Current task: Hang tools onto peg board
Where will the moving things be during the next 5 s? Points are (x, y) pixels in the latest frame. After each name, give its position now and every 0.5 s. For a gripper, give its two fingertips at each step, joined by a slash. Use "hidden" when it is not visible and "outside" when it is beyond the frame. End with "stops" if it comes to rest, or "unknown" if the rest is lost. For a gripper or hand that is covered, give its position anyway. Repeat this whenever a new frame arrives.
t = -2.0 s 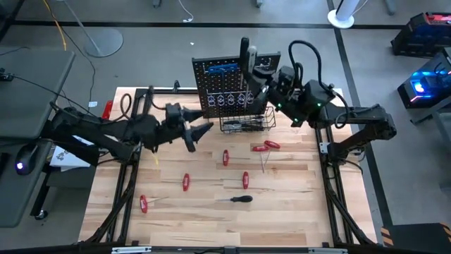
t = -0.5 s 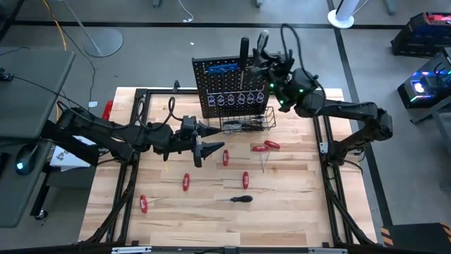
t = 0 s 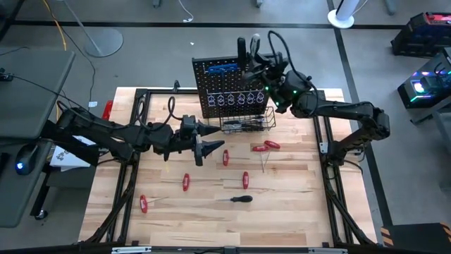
small black screwdriver: (235, 200) (235, 200) (235, 200) (235, 200) (235, 200) (235, 200) (235, 200) hidden hidden (261, 107) (260, 94)
robot's left gripper: (221, 129)/(225, 141) (221, 128)/(224, 140) (221, 128)/(224, 140) (220, 133)/(224, 145) (207, 136)/(209, 149) (208, 169)/(206, 184) (236, 189)/(234, 203) (240, 194)/(240, 208) (239, 199)/(240, 201) (246, 137)/(248, 140) (264, 86)/(265, 88)
robot's right gripper: (248, 53)/(252, 52) (245, 58)/(251, 55) (246, 58)/(252, 55) (255, 52)/(262, 49) (265, 64)/(271, 60) (264, 107)/(267, 104) (276, 144)/(279, 140) (284, 153)/(287, 147) (285, 151)/(288, 146) (290, 131)/(294, 127) (282, 115)/(287, 112)

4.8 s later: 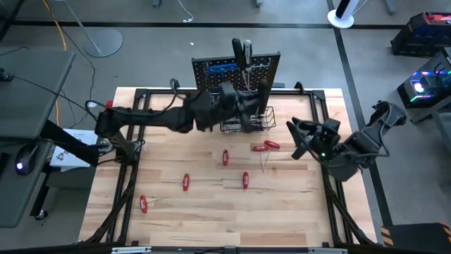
small black screwdriver: (261, 97) (259, 89) (257, 86) (259, 89) (261, 91) (263, 94) (267, 84) (264, 72) (261, 68) (260, 66) (256, 64)
robot's left gripper: (264, 96)/(266, 98) (262, 83)/(263, 86) (260, 81)/(262, 83) (259, 81)/(261, 83) (266, 87)/(267, 89) (266, 86)/(267, 89) (260, 84)/(263, 90) (233, 104)/(238, 115) (219, 111)/(226, 120) stops
robot's right gripper: (288, 121)/(292, 118) (277, 104)/(282, 101) (269, 86)/(274, 81) (257, 85)/(266, 77) (259, 82)/(267, 74) (258, 79)/(263, 74) (262, 75)/(266, 71) (259, 54)/(264, 50) (261, 48)/(266, 45) (255, 49)/(259, 46) (250, 47)/(255, 44)

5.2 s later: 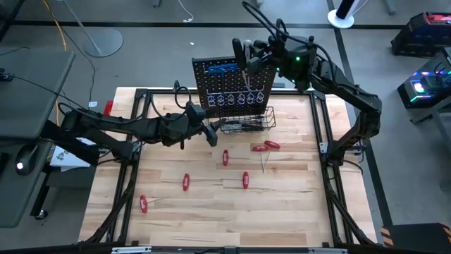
robot's left gripper: (219, 110)/(226, 118) (219, 110)/(226, 118) (219, 110)/(226, 118) (219, 112)/(225, 121) (216, 117)/(223, 126) (216, 117)/(222, 126) (216, 117)/(222, 126) (216, 117)/(223, 126) (216, 118)/(223, 127) (212, 153)/(216, 163) (206, 160)/(210, 168)
robot's right gripper: (251, 46)/(256, 43) (249, 47)/(257, 43) (250, 47)/(258, 42) (264, 39)/(274, 34) (283, 57)/(291, 53) (273, 56)/(273, 56) (264, 52)/(264, 52) (252, 56)/(252, 56) (266, 48)/(266, 48) (289, 60)/(289, 60) (296, 90)/(296, 90)

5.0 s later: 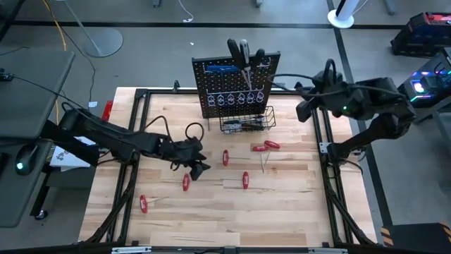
robot's left gripper: (206, 160)/(210, 168) (202, 153)/(206, 161) (202, 154)/(206, 162) (201, 158)/(204, 167) (202, 135)/(205, 142) (198, 115)/(202, 122) stops
robot's right gripper: (296, 90)/(296, 90) (297, 88)/(297, 88) (297, 88)/(297, 88) (297, 88)/(297, 88) (291, 74)/(293, 74) (254, 57)/(264, 56) (254, 55)/(265, 54) (251, 58)/(263, 56) (255, 54)/(260, 53) (257, 52)/(262, 51) (264, 46)/(269, 45)

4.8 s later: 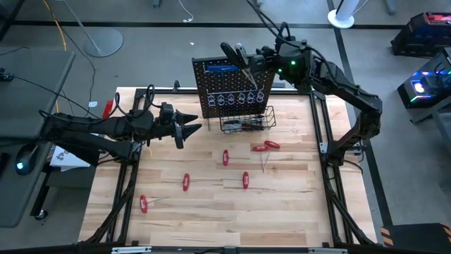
small black screwdriver: (255, 63) (266, 60) (270, 59) (259, 67) (253, 69) (252, 70) (255, 69) (259, 65) stops
robot's left gripper: (198, 117)/(202, 125) (198, 116)/(202, 124) (197, 114)/(201, 122) (197, 114)/(201, 121) (197, 114)/(201, 121) (197, 114)/(201, 121) (197, 114)/(201, 121) (197, 114)/(201, 121) (197, 114)/(201, 121) (198, 134)/(202, 141) (173, 194)/(174, 204)
robot's right gripper: (258, 50)/(264, 49) (272, 41)/(277, 41) (274, 42)/(279, 41) (263, 52)/(268, 50) (256, 55)/(261, 53) (257, 56)/(263, 54) (257, 57)/(266, 54) (268, 51)/(276, 48) (278, 47)/(287, 44) (290, 61)/(299, 58) (295, 88)/(303, 84)

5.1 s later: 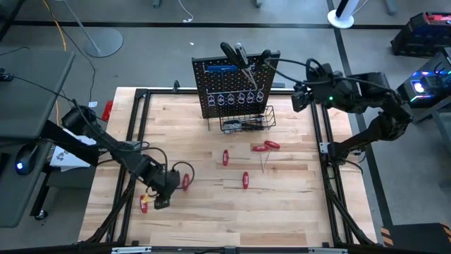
red T-handle hex key: (181, 182) hidden hidden (190, 157) (198, 113) (205, 87) (209, 87) (213, 87) (219, 95) (221, 100) (217, 95)
robot's left gripper: (168, 188)/(169, 198) (177, 176)/(177, 184) (179, 185)/(179, 185) (192, 161)/(192, 161) (197, 95)/(197, 95) (211, 87)/(211, 87) (208, 89)/(208, 89) (206, 91)/(206, 91) (220, 94)/(220, 94) (219, 95)/(219, 95) (214, 91)/(214, 91)
robot's right gripper: (294, 87)/(302, 83) (287, 91)/(295, 86) (287, 91)/(296, 86) (289, 90)/(297, 84) (289, 86)/(298, 82) (289, 85)/(298, 80) (289, 84)/(298, 79) (290, 80)/(299, 76) (292, 78)/(302, 72) (294, 76)/(304, 69) (297, 75)/(306, 68)

